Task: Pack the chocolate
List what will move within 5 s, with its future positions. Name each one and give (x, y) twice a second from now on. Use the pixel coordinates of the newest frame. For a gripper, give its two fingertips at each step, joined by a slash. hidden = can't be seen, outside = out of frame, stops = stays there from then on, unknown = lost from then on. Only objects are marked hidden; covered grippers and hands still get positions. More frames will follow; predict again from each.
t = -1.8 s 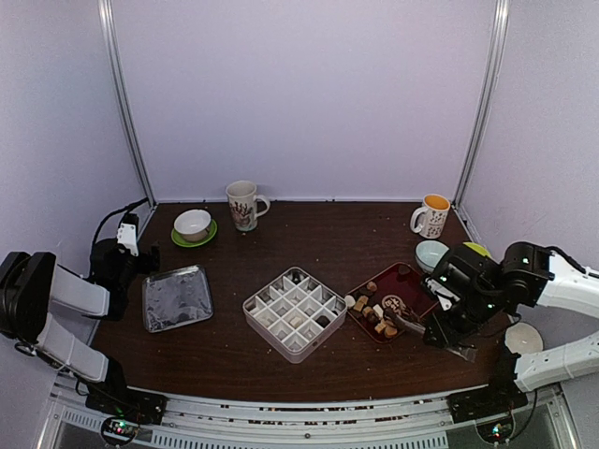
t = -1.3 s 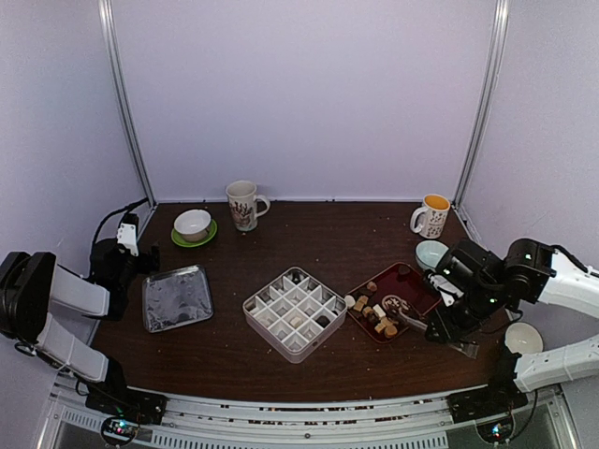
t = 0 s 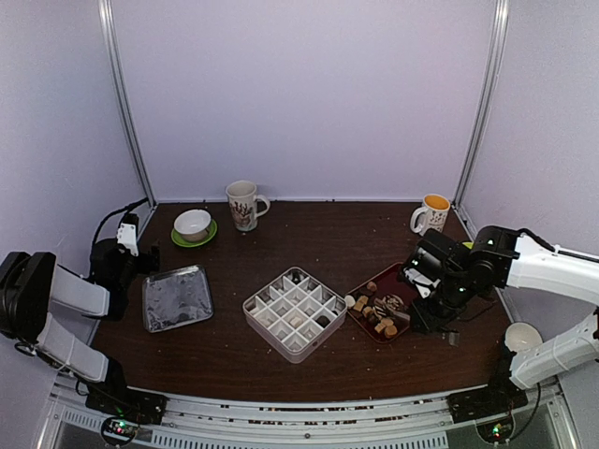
metal tongs: (416, 321) (416, 322) (416, 323) (416, 312) (398, 301) (368, 303) (345, 323) (334, 335) (334, 331) (345, 324) (379, 319)
white chocolate piece: (378, 311) (379, 310) (381, 310) (380, 297) (355, 282) (318, 281) (294, 305) (283, 322) (282, 326) (282, 334) (282, 334)
robot's right gripper: (412, 327)/(424, 321) (411, 328)/(423, 322) (413, 329)/(423, 324) (414, 324)/(422, 320) (403, 304)/(409, 301) (370, 309)/(375, 305) (344, 333)/(349, 328) (336, 345)/(342, 339) (332, 343)/(341, 334) (341, 328)/(350, 318) (381, 329)/(390, 321)

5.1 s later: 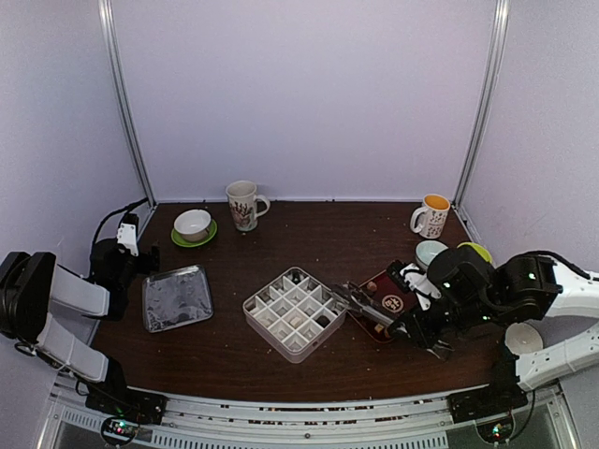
metal tongs: (389, 320) (401, 328) (412, 336) (409, 333) (406, 326) (396, 321) (381, 326) (366, 334) (351, 342) (349, 336) (362, 324)
dark chocolate piece: hidden hidden (373, 318) (373, 317) (373, 310) (351, 304) (332, 310) (315, 321) (297, 332) (294, 342) (294, 348)
robot's right gripper: (389, 331)/(398, 323) (412, 336)/(423, 329) (409, 343)/(421, 336) (406, 342)/(418, 334) (407, 332)/(415, 328) (398, 327)/(405, 324) (380, 334)/(385, 330) (363, 352)/(368, 347) (351, 354)/(358, 348) (348, 352)/(358, 342) (354, 339)/(364, 331)

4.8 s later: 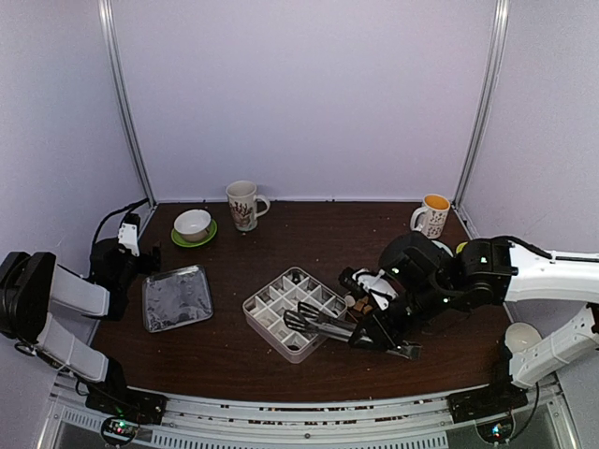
metal tongs: (348, 332) (378, 314) (415, 300) (428, 305) (428, 307) (425, 307) (419, 311) (416, 322) stops
robot's left gripper: (128, 237)/(160, 242) (128, 237)/(160, 242) (128, 237)/(160, 242) (128, 237)/(160, 242) (114, 212)/(147, 210) (113, 255)/(142, 241) (115, 285)/(144, 269) (119, 304)/(146, 288) (128, 312)/(148, 300) (133, 317)/(147, 309) (138, 313)/(147, 308)
robot's right gripper: (350, 345)/(360, 336) (369, 326)/(380, 319) (412, 306)/(425, 302) (423, 310)/(437, 308) (425, 318)/(438, 317) (420, 316)/(436, 314) (411, 313)/(432, 312) (409, 310)/(434, 308) (404, 295)/(428, 293) (399, 284)/(421, 282) (398, 277)/(420, 274)

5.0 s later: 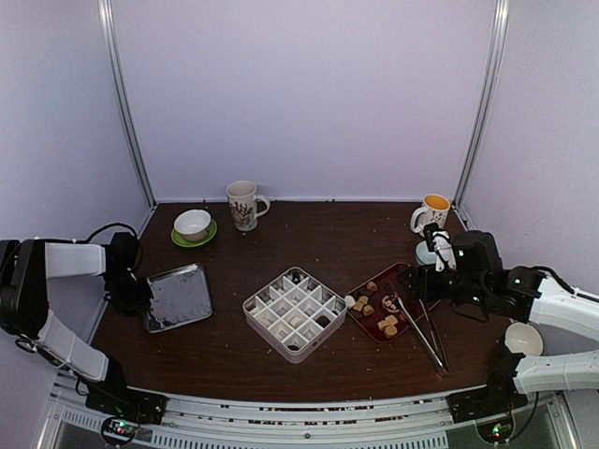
tin lid with bunny print: (177, 297) (174, 289) (184, 272) (215, 268) (246, 265) (262, 268) (268, 269) (276, 272) (283, 275) stops
robot's left gripper: (139, 312)/(147, 308) (140, 301)/(141, 301) (147, 279)/(147, 278) (173, 263)/(173, 263) (205, 264)/(205, 264) (222, 263)/(222, 263) (228, 264)/(228, 264) (237, 266)/(238, 266) (243, 271)/(244, 271) (242, 271)/(244, 270) (227, 253)/(248, 253)
robot's right gripper: (398, 277)/(420, 273) (397, 275)/(419, 271) (390, 264)/(410, 255) (385, 252)/(408, 234) (368, 282)/(385, 237) (359, 285)/(369, 238) (350, 283)/(356, 245) (331, 293)/(329, 268) (320, 292)/(317, 278) (318, 293)/(317, 289) (318, 291)/(317, 287)

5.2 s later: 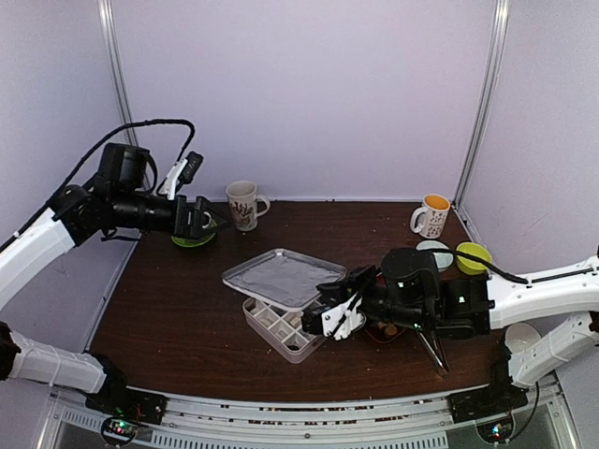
tin lid with bunny print: (285, 279) (279, 242) (307, 250) (298, 266) (287, 283) (299, 289) (304, 296) (308, 303) stops
robot's left gripper: (210, 220)/(232, 223) (164, 199)/(190, 203) (152, 227)/(180, 224) (175, 252)/(200, 251) (209, 277)/(230, 275) (221, 288)/(243, 288) (224, 291)/(247, 291) (224, 284)/(248, 284) (218, 283)/(243, 283) (216, 289)/(243, 289) (215, 279)/(242, 280)
robot's right gripper: (318, 294)/(318, 289) (314, 267)/(316, 262) (314, 250)/(315, 249) (289, 265)/(290, 265) (301, 267)/(301, 268) (334, 279)/(335, 281) (334, 304)/(338, 308) (336, 305)/(350, 316) (341, 298)/(367, 307) (347, 297)/(380, 299) (350, 313)/(379, 321)

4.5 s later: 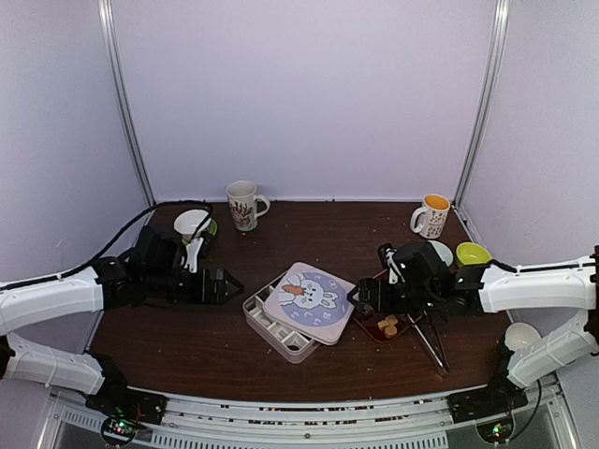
tin lid with bunny print: (311, 302) (311, 302) (311, 302) (308, 301) (304, 299) (299, 297) (300, 297) (300, 297) (297, 300) (293, 303) (291, 304)
robot's left gripper: (216, 289)/(243, 289) (215, 279)/(243, 280) (237, 282)/(259, 279) (252, 291)/(271, 288) (247, 288)/(267, 285) (229, 277)/(253, 275) (237, 300)/(263, 294) (247, 315)/(273, 306) (252, 320)/(277, 310) stops
robot's right gripper: (348, 297)/(381, 299) (349, 315)/(378, 322) (330, 315)/(357, 327) (300, 322)/(327, 332) (287, 329)/(318, 337) (320, 325)/(351, 327) (337, 277)/(366, 278) (318, 277)/(344, 277) (314, 281)/(337, 279) (306, 290)/(328, 288) (304, 295)/(326, 292)

